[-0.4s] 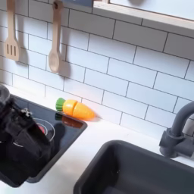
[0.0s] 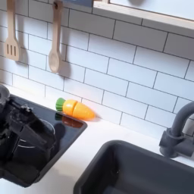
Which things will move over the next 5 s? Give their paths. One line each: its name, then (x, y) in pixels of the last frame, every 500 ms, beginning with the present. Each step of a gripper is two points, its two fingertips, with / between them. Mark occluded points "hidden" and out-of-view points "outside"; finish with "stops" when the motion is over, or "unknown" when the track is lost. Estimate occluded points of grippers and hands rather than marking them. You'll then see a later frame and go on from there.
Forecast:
gripper: (34, 172)/(49, 140) (44, 171)/(55, 137) (60, 183)/(72, 149) outside/(99, 166) outside/(129, 188) outside/(125, 181) (67, 173)/(84, 145) (12, 139)/(39, 125) outside/(23, 128) outside outside

